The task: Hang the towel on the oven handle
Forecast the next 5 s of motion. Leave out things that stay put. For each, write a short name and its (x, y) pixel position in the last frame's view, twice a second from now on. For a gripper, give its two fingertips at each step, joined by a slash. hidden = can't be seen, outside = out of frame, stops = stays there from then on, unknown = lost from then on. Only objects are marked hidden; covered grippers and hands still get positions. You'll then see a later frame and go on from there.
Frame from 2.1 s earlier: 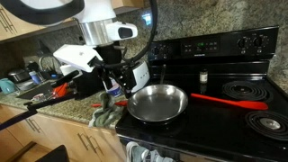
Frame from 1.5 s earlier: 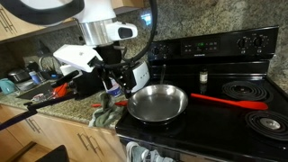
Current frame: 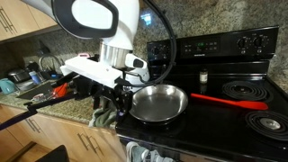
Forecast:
gripper: (119, 119)/(98, 109) (119, 125)/(94, 114) (119, 120)/(96, 108) (120, 118)/(98, 107) (112, 114)/(93, 105) (114, 105)/(96, 101) (100, 93)/(81, 94) (99, 93)/(79, 95) (102, 96)/(82, 94) (111, 98)/(91, 94) (115, 95)/(96, 94)

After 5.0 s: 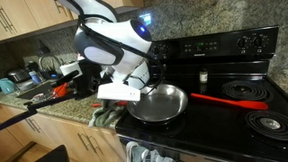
gripper: (115, 95)/(96, 94) (116, 94)/(98, 96) (122, 98)/(105, 102) (121, 99)/(105, 103) (119, 103)/(103, 107) (118, 100)/(102, 105) (116, 99)/(101, 103) (116, 105)/(102, 108) (115, 105)/(101, 108) (113, 106)/(99, 109) (112, 106)/(101, 109)

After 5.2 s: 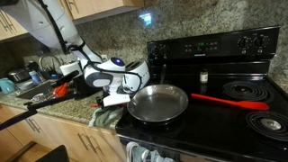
green patterned towel: (106, 113) (106, 113) (106, 113) (105, 115) (104, 118) (104, 119) (106, 127) (108, 136) (110, 145) (108, 133) (107, 125)
gripper: (111, 107)/(103, 108) (107, 107)/(106, 107) (101, 103)/(101, 103) (100, 107)/(99, 107) (100, 115)/(99, 115) (99, 116)/(99, 116) (100, 123)/(99, 123) (104, 147)/(103, 147) (106, 143)/(105, 143) (110, 130)/(109, 129) (108, 116)/(108, 115)

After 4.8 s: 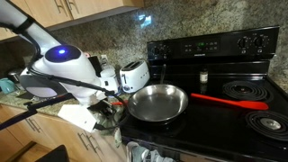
green patterned towel: (107, 126) (106, 123) (106, 123) (106, 121) (106, 119) (101, 110) (95, 102) (80, 102) (66, 115) (69, 121) (69, 125)
gripper: (109, 118)/(109, 118) (105, 116)/(104, 116) (104, 118)/(103, 117) (104, 118)/(103, 118) (109, 110)/(109, 109) (105, 93)/(105, 93) (85, 81)/(84, 81) (50, 71)/(49, 71) (40, 69)/(39, 70) (43, 79)/(42, 79) (42, 89)/(42, 88)

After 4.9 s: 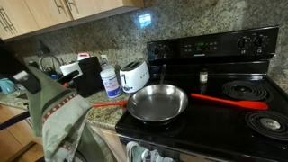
green patterned towel: (68, 125) (70, 125) (74, 126) (88, 127) (115, 112) (117, 112) (126, 123) (147, 150) (165, 138) (164, 133) (160, 137)
gripper: (42, 87)/(42, 87) (46, 85)/(46, 85) (47, 87)/(47, 86) (68, 90)/(69, 89) (95, 73)/(95, 72) (99, 72)/(99, 71) (104, 86)/(104, 85) (131, 127)/(131, 125) (155, 110)/(155, 109) (153, 102)/(153, 102) (151, 109)/(150, 109)

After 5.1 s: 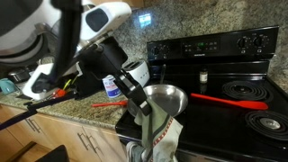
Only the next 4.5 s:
green patterned towel: (159, 137) (157, 139) (155, 140) (155, 143) (159, 148) (164, 153) (166, 156) hidden hidden hidden
gripper: (151, 111)/(150, 111) (150, 114)/(150, 113) (149, 107)/(148, 107) (147, 118)/(146, 117) (156, 135)/(155, 135) (175, 154)/(174, 153) (175, 153)/(174, 152) (177, 160)/(176, 160) outside outside

